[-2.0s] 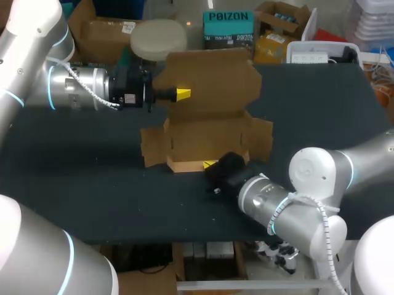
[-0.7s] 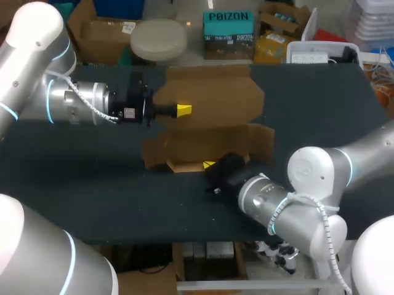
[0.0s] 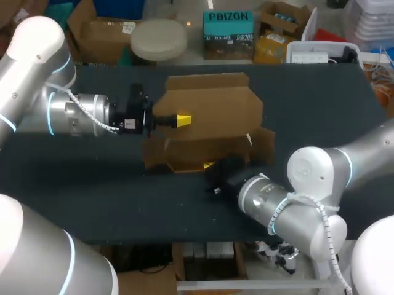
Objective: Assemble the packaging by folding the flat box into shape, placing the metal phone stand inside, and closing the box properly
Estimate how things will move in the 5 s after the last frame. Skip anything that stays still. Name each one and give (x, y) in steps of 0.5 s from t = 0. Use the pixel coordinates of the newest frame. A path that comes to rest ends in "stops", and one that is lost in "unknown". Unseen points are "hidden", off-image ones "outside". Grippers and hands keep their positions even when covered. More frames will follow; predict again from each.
robot's right gripper: (209, 166) (209, 166) (209, 166) (209, 164) (217, 167) (231, 174) (250, 180) (270, 187) (293, 182) (298, 168) (285, 154)

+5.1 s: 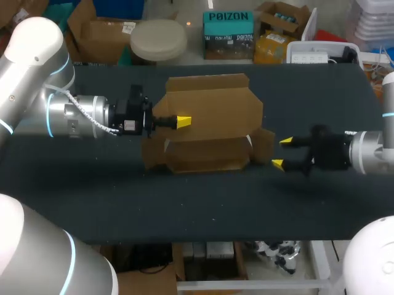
robot's right gripper: (282, 152) (273, 149) (268, 151) (264, 156) (255, 160) (245, 162) (247, 165) (256, 168) (264, 164) (269, 160) (273, 160)

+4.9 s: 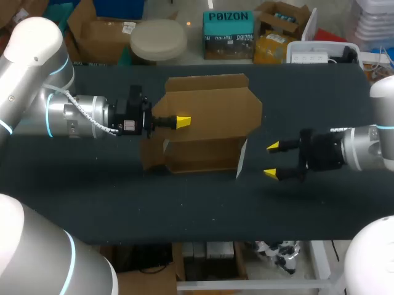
robot's right gripper: (271, 159) (272, 157) (260, 154) (250, 153) (246, 152) (244, 153) (242, 153) (241, 153) (239, 151) (237, 147) (237, 143)

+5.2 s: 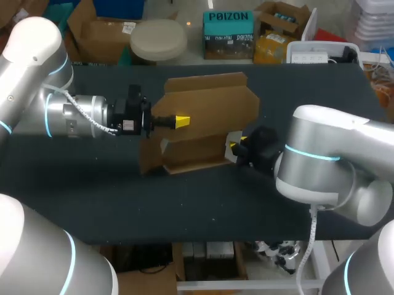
cardboard mailer box: (201, 123) (201, 123) (201, 123) (201, 121) (202, 123) (212, 130) (223, 137) (232, 141) (239, 136) (245, 126) (251, 115)
robot's left gripper: (184, 119) (184, 119) (184, 120) (184, 119) (176, 114) (167, 115) (155, 116) (142, 115) (134, 117) (133, 114) (136, 113)
robot's right gripper: (237, 143) (238, 142) (239, 141) (241, 140) (243, 140) (250, 141) (259, 139) (263, 137) (263, 135) (264, 131) (273, 128)

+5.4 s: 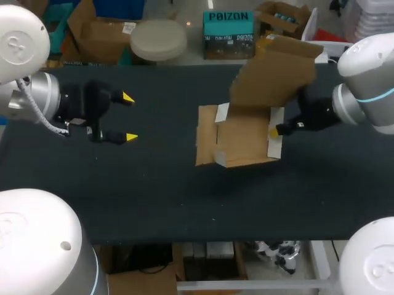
cardboard mailer box: (255, 106) (251, 100) (235, 102) (224, 110) (217, 123) (212, 135) (208, 138) stops
robot's left gripper: (129, 118) (130, 118) (129, 126) (130, 131) (130, 137) (133, 143) (134, 144) (134, 144) (134, 146) stops
robot's right gripper: (276, 133) (275, 133) (270, 137) (268, 141) (265, 152) (261, 162) (257, 163) stops

